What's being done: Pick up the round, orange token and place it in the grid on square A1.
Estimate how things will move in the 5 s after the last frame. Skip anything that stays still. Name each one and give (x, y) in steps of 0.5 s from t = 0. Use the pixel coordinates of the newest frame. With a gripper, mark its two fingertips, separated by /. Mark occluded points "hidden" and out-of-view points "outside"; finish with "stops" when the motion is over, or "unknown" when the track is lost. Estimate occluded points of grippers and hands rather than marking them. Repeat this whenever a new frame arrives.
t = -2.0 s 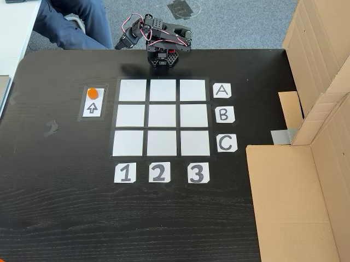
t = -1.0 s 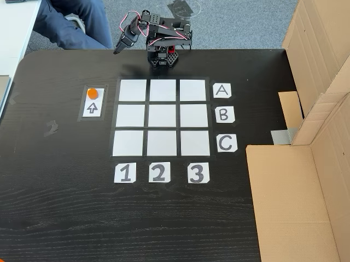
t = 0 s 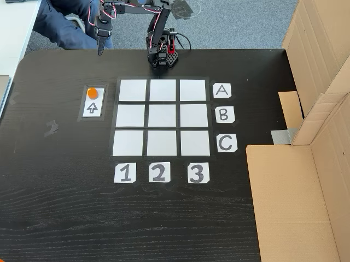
round orange token: (92, 93) (92, 93) (92, 93) (92, 93) (92, 93) (92, 93) (92, 93) (92, 93) (91, 93) (83, 84) (91, 62)
gripper: (100, 50)/(99, 41) (95, 67)/(92, 57) (94, 80)/(91, 70) (97, 88)/(93, 78) (97, 90)/(93, 81) (96, 94)/(92, 85) (94, 95)/(90, 85) (94, 95)/(91, 88) (93, 95)/(91, 89) (85, 87)/(84, 81) (93, 63)/(91, 58)

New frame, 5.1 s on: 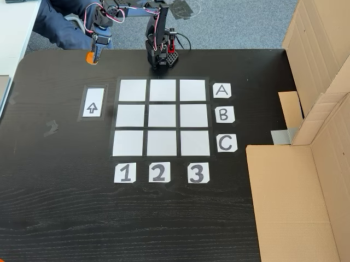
round orange token: (92, 58) (109, 54) (125, 65) (133, 73) (133, 79) (131, 82) (131, 85) stops
gripper: (95, 61)/(94, 55) (112, 55)/(110, 50) (128, 66)/(125, 61) (136, 74)/(132, 69) (135, 79)/(131, 75) (134, 83)/(130, 78) (135, 85)/(131, 81) (135, 87)/(131, 82) (136, 87)/(128, 79) (132, 86)/(121, 75) (112, 78)/(103, 65)

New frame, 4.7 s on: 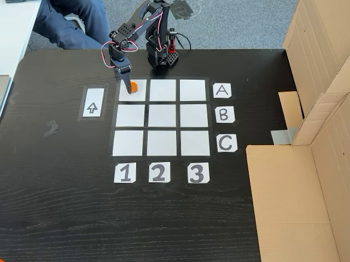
gripper: (123, 85)/(113, 73) (102, 63)/(96, 50) (99, 31)/(101, 21) (114, 36)/(116, 30) (117, 42)/(118, 38) (117, 44)/(118, 41) stops

